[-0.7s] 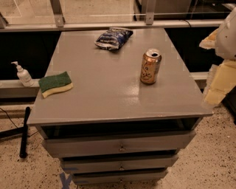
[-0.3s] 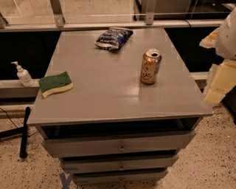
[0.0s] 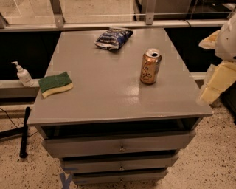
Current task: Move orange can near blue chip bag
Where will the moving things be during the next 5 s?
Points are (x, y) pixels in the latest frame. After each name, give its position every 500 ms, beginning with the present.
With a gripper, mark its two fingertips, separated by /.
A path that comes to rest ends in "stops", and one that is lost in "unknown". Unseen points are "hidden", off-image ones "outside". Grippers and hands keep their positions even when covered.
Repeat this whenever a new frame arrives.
orange soda can: (150, 66) (150, 66) (150, 66) (150, 66) (150, 66) (147, 67) (145, 66) (145, 65) (145, 63) (138, 50) (133, 36)
robot gripper with yellow fingers: (199, 102)/(199, 45) (185, 92)/(194, 42) (169, 86)/(185, 45) (154, 81)/(172, 51) (140, 79)/(155, 56) (138, 73)/(147, 59) (137, 70)/(145, 58) (137, 68)/(145, 57) (136, 67)/(145, 55) (130, 54)/(139, 43) (125, 40)/(133, 29)

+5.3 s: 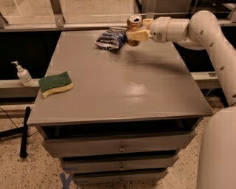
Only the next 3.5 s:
orange soda can: (134, 30) (134, 31) (132, 36) (130, 37) (129, 38) stops
robot gripper with yellow fingers: (127, 35)/(135, 24) (127, 34)/(134, 24) (125, 39)/(131, 28) (123, 40)/(130, 29) (122, 40)/(129, 30) (122, 42)/(129, 31) (124, 46)/(132, 29) (139, 42)/(148, 27)

